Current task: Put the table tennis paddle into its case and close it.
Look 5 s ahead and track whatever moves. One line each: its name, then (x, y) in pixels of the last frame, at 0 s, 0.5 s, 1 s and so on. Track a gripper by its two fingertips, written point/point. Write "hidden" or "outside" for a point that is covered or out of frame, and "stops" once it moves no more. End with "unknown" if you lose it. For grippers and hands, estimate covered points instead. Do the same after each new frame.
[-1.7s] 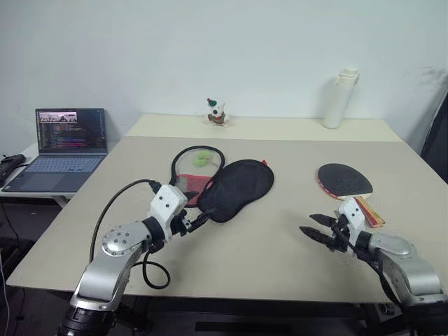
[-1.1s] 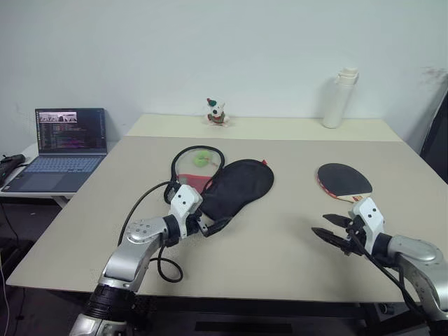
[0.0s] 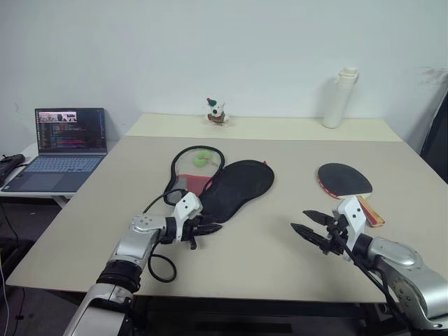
black and red paddle case: (220, 184) (220, 184) (220, 184) (220, 185) (225, 186) (243, 184) (256, 182) (252, 183) (253, 183) (246, 183) (244, 186)
table tennis paddle: (349, 188) (349, 188) (349, 188) (349, 188) (352, 189) (355, 190) (354, 190) (349, 188) (351, 188) (343, 186) (340, 184)
green plush zipper charm: (202, 158) (202, 158) (202, 158) (203, 159) (209, 160) (222, 161) (229, 163) (225, 164) (226, 163) (220, 164) (219, 165)
left gripper: (218, 221)/(223, 226) (231, 215)/(236, 218) (241, 211)/(246, 213) (235, 215)/(241, 219) (237, 216)/(239, 218) (262, 211)/(264, 214) (275, 205)/(280, 210) (232, 197)/(246, 209) (202, 183)/(221, 196) (204, 188)/(220, 203) (209, 196)/(223, 215)
right gripper: (302, 211)/(290, 223) (307, 211)/(294, 223) (310, 211)/(297, 222) (309, 211)/(297, 222) (309, 211)/(297, 222) (312, 211)/(299, 222) (312, 208)/(299, 219) (299, 197)/(286, 207) (278, 195)/(265, 207) (265, 202)/(259, 208) (269, 209)/(267, 212)

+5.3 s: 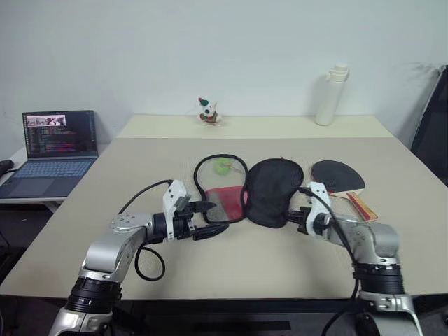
table tennis paddle: (342, 185) (340, 184) (340, 184) (340, 184) (339, 183) (342, 181) (324, 176) (301, 178) (285, 181) (284, 186) (284, 186)
left gripper: (216, 204)/(230, 225) (223, 202)/(235, 225) (221, 201)/(234, 223) (225, 183)/(239, 207) (226, 185)/(239, 208) (219, 192)/(233, 216) (216, 193)/(231, 216) (213, 195)/(229, 218) (212, 196)/(227, 219) (209, 196)/(225, 219) (198, 193)/(215, 213)
right gripper: (286, 213)/(284, 216) (301, 207)/(300, 210) (321, 187)/(305, 199) (354, 183)/(337, 193) (352, 192)/(339, 200) (355, 195)/(346, 197) (333, 191)/(326, 193) (308, 194)/(300, 196) (291, 195)/(282, 197) (289, 191)/(275, 193) (295, 171)/(273, 179)

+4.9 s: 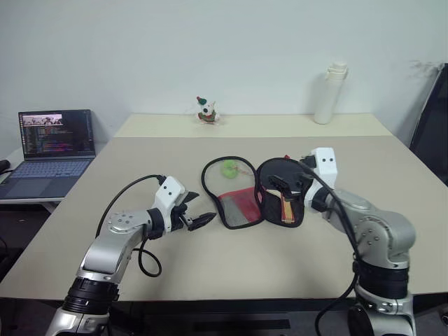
black and red paddle case: (256, 192) (256, 192) (260, 192) (263, 192) (270, 189) (286, 190) (290, 191) (291, 191) (286, 191) (274, 193) (258, 198)
table tennis paddle: (284, 186) (284, 186) (287, 187) (290, 187) (293, 188) (291, 187) (291, 187) (292, 188) (286, 187) (275, 190) (259, 197)
left gripper: (199, 194)/(216, 214) (190, 190)/(208, 206) (197, 192)/(208, 201) (205, 194)/(209, 196) (233, 185)/(235, 188) (280, 172)/(283, 174) (259, 171)/(261, 173) (234, 173)/(235, 175) (234, 172)/(235, 174) (227, 185)/(228, 187) (211, 216)/(212, 218)
right gripper: (291, 171)/(269, 178) (311, 174)/(288, 183) (314, 179)/(292, 190) (316, 183)/(295, 197) (322, 183)/(302, 198) (334, 183)/(312, 197) (326, 187)/(305, 196) (311, 192)/(294, 197) (301, 196)/(289, 199) (284, 201)/(278, 203) (265, 207)/(262, 210)

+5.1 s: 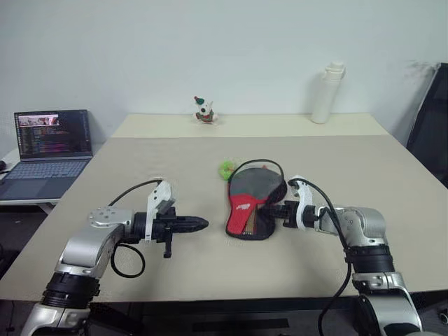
black and red paddle case: (255, 200) (253, 232) (257, 237) (258, 239) stops
table tennis paddle: (256, 199) (254, 226) (258, 232) (258, 233) stops
green plush zipper charm: (227, 170) (221, 188) (221, 192) (221, 193) (225, 192) (222, 192) (225, 192) (226, 192) (229, 192) (230, 190) (227, 187)
left gripper: (208, 222)/(209, 225) (214, 237)/(215, 240) (216, 243)/(216, 246) (216, 244)/(216, 246) (215, 244)/(216, 247) (202, 215)/(207, 222) (196, 182)/(215, 195) (209, 183)/(224, 194) (219, 191)/(228, 199) (225, 194)/(226, 197) (222, 188)/(223, 190)
right gripper: (261, 209)/(259, 211) (263, 241)/(262, 244) (268, 247)/(267, 251) (270, 249)/(268, 252) (297, 247)/(293, 250) (273, 213)/(259, 229) (259, 200)/(242, 217) (261, 205)/(244, 222) (261, 206)/(243, 223) (260, 211)/(242, 227) (264, 217)/(246, 232)

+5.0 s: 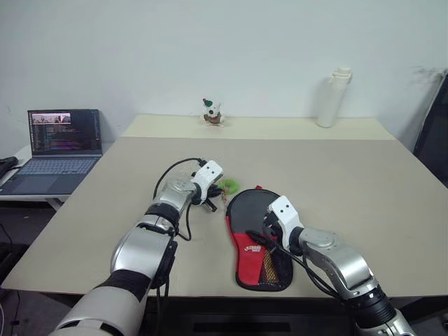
green plush zipper charm: (227, 187) (246, 183) hidden hidden (282, 188) (265, 182) (266, 182) (267, 182) (265, 181) (273, 183) (293, 186)
left gripper: (222, 188)/(223, 190) (240, 186)/(242, 188) (261, 180)/(263, 182) (281, 182)/(283, 184) (277, 182)/(282, 185) (247, 160)/(260, 167) (234, 180)/(243, 192) (242, 200)/(251, 213) (245, 205)/(253, 220) (252, 207)/(260, 224) (260, 207)/(267, 225)
right gripper: (264, 217)/(246, 232) (262, 222)/(244, 236) (260, 228)/(242, 242) (259, 227)/(241, 242) (255, 226)/(236, 241) (258, 221)/(240, 237) (273, 201)/(258, 216) (281, 176)/(266, 176) (272, 181)/(264, 183) (278, 184)/(274, 186) (298, 185)/(295, 188)

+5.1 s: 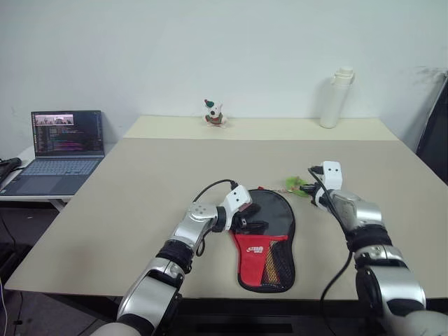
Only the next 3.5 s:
green plush zipper charm: (298, 186) (309, 207) (318, 255) (318, 291) (308, 310) (299, 313) (292, 314) (286, 314)
left gripper: (261, 207)/(269, 225) (267, 208)/(275, 225) (272, 209)/(280, 225) (275, 210)/(283, 227) (275, 211)/(283, 228) (270, 209)/(278, 226) (242, 203)/(251, 218) (214, 197)/(224, 210)
right gripper: (302, 186)/(300, 188) (315, 209)/(316, 217) (324, 258)/(323, 261) (325, 294)/(322, 298) (315, 313)/(312, 318) (308, 305)/(305, 311) (309, 250)/(303, 257) (310, 194)/(302, 203)

